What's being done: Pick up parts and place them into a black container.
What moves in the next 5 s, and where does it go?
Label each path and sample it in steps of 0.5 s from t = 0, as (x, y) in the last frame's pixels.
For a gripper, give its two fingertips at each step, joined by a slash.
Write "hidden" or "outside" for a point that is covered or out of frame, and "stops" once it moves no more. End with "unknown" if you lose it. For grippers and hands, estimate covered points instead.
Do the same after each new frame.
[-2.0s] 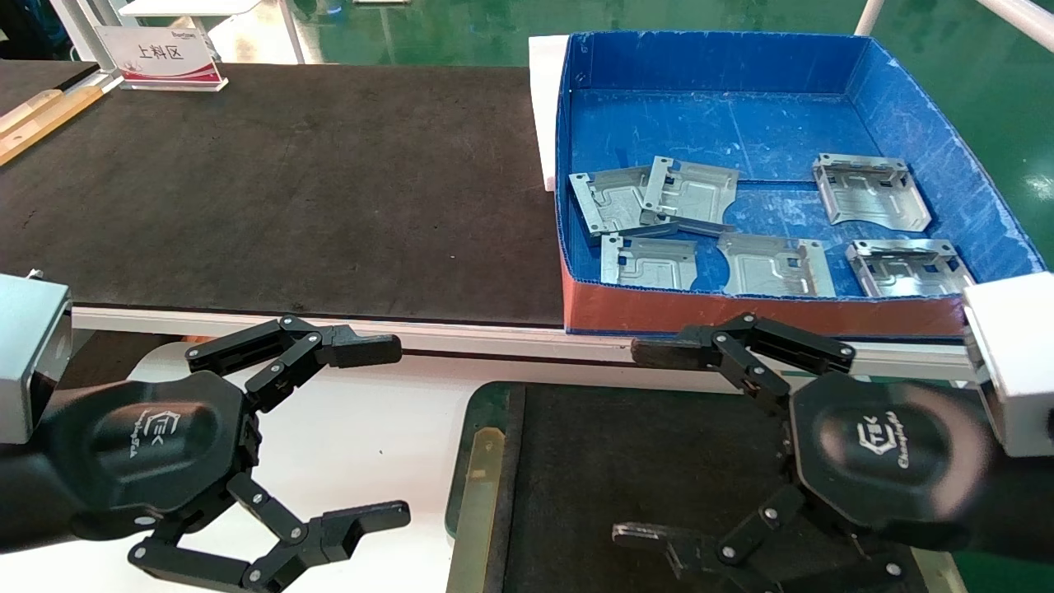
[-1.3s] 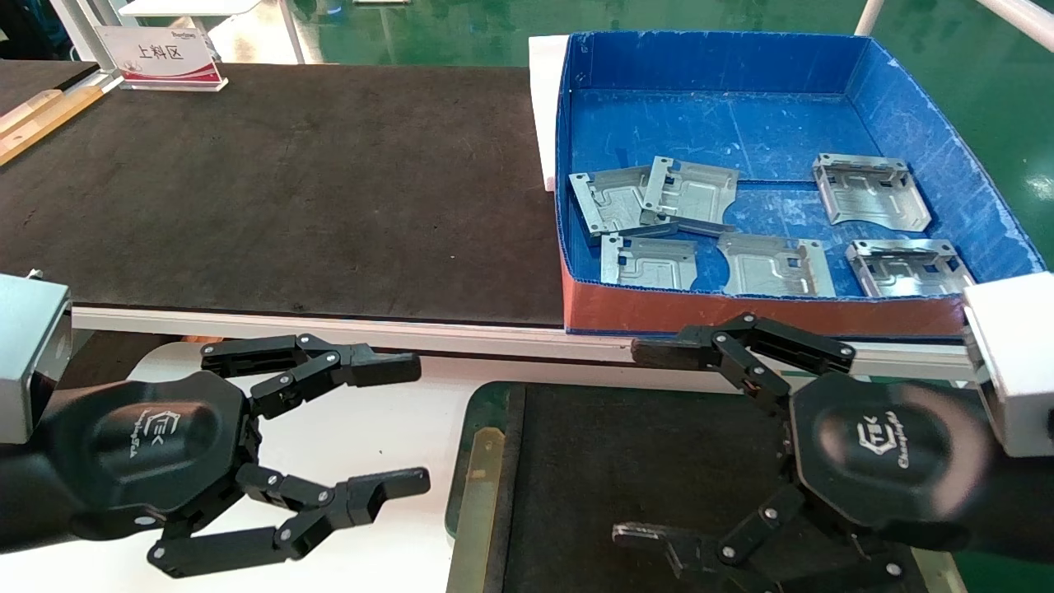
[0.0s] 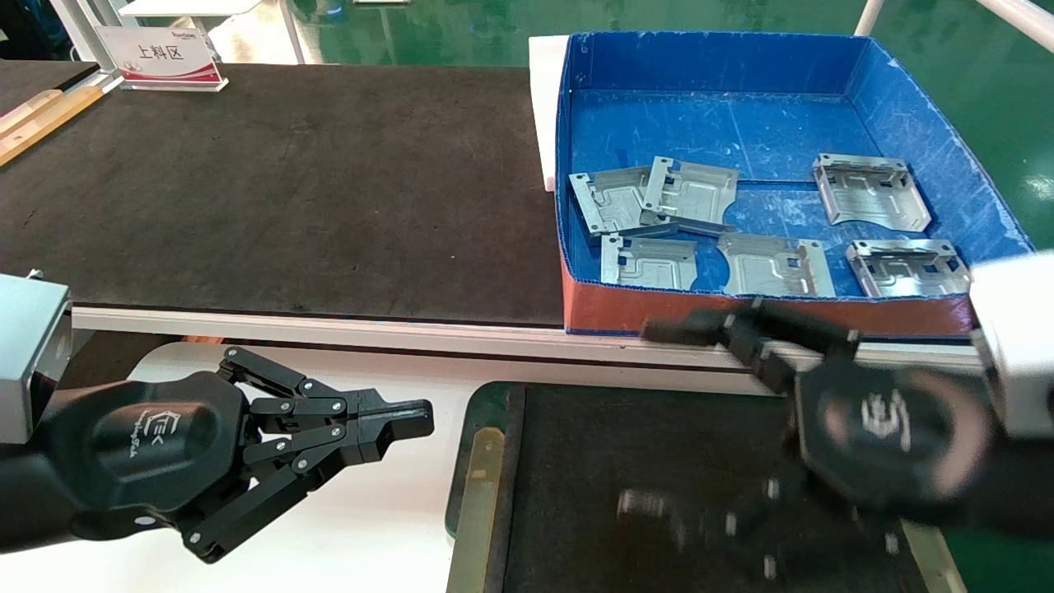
robot's left gripper: (400, 416)/(399, 410) (400, 417)/(399, 409) (398, 433)/(396, 395) (389, 463)/(385, 371) (377, 485)/(372, 356) stops
robot's right gripper: (655, 457)/(668, 332) (695, 271)/(726, 191) (750, 161)/(795, 111) (813, 114)/(869, 89) (819, 122)/(876, 112) (811, 145)/(866, 146) (801, 169)/(854, 174) (798, 179)/(850, 183) (797, 184)/(837, 187) (801, 182)/(821, 183) (810, 190)/(815, 190)

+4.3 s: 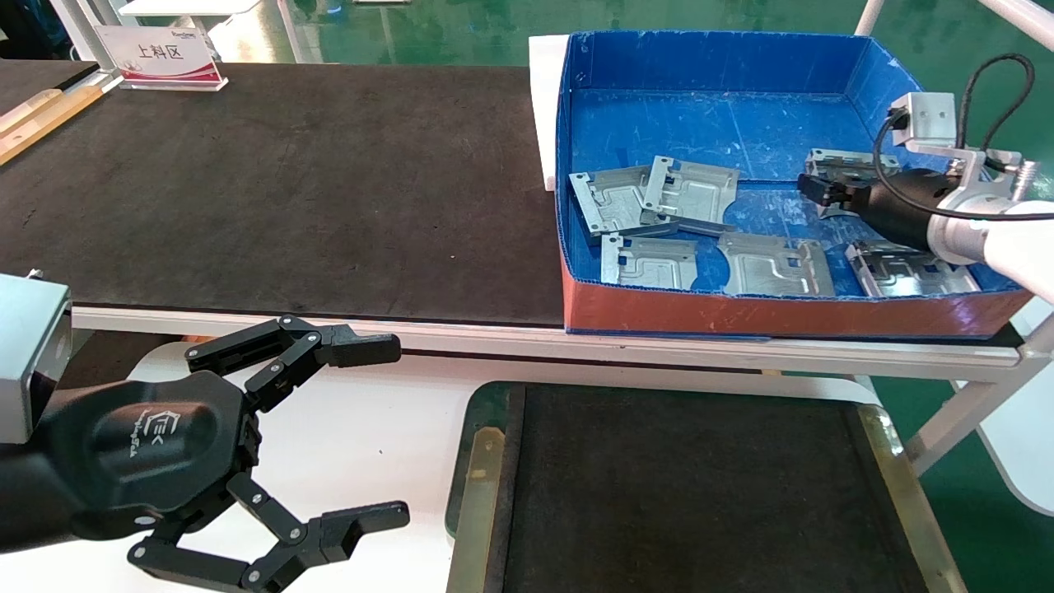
silver stamped metal plate: (861, 186) (861, 186) (859, 170) (840, 132) (755, 169) (697, 243) (677, 371) (657, 500) (633, 531) (609, 498) (594, 470)
robot's right gripper: (798, 183)/(826, 184) (807, 186)/(816, 187) (814, 178)/(817, 178) (789, 144)/(792, 143) (725, 170)/(727, 168) (675, 283)/(676, 280) (646, 500)/(646, 495) (644, 584)/(644, 579) (630, 589)/(630, 585) (606, 543)/(606, 539) (586, 518)/(586, 514)

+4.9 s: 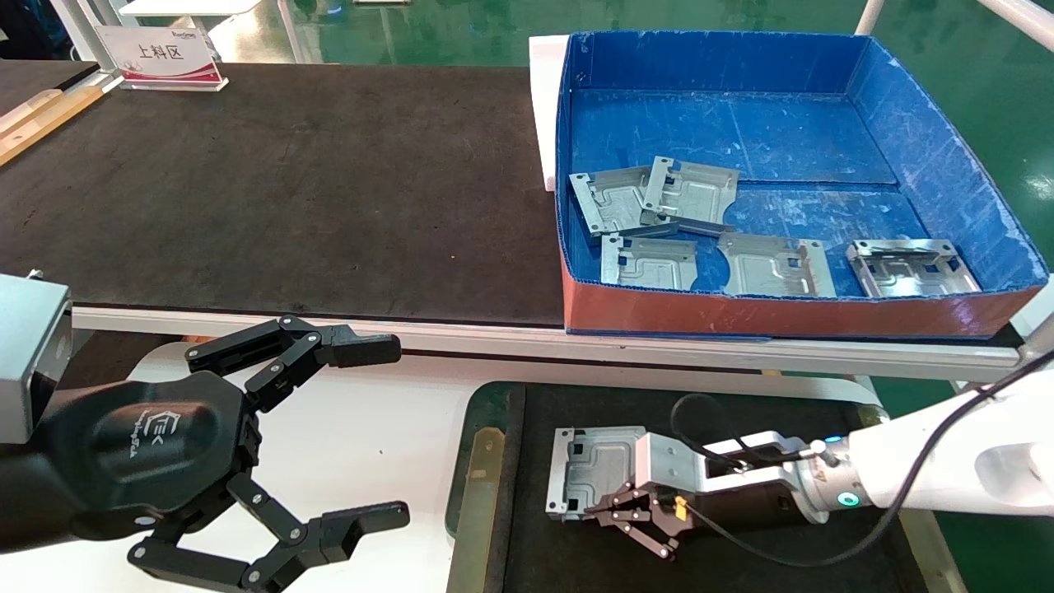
silver stamped metal plate: (596, 473) (583, 458) (576, 458) (567, 463) stops
robot's right gripper: (590, 521)/(591, 517) (576, 510)/(576, 506) (567, 511)/(567, 508) (559, 509)/(559, 506) (563, 505)/(564, 497) (570, 477)/(572, 447) (576, 437)/(580, 373) (591, 380)/(599, 295) (619, 326)/(631, 234) (609, 354)/(621, 259) (608, 393)/(619, 289)

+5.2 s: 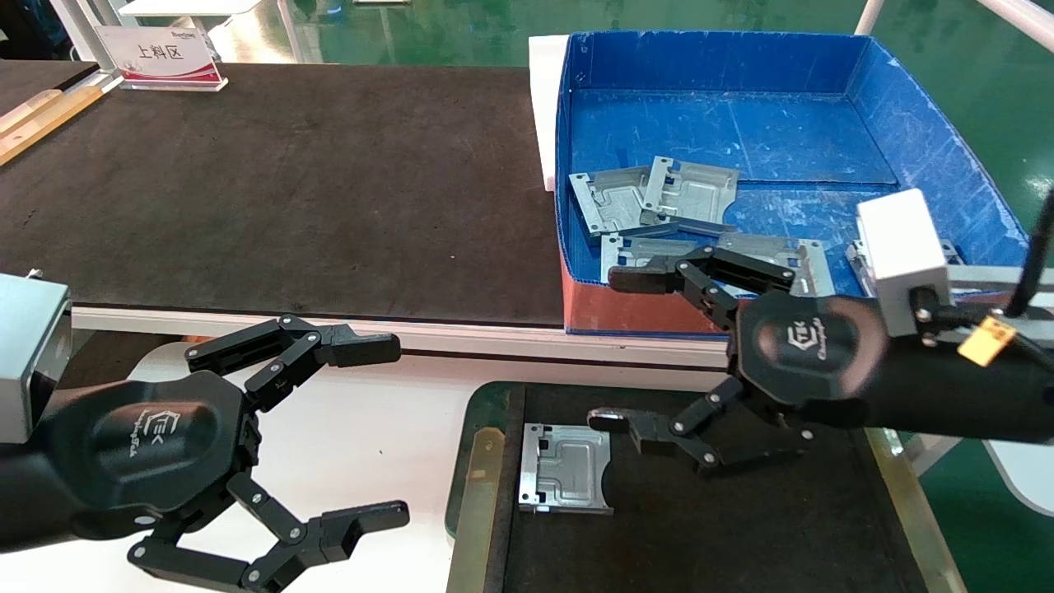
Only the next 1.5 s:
robot's right gripper: (612, 410)/(622, 301) (627, 460)/(636, 337) (643, 518)/(650, 377) (646, 526)/(653, 383)

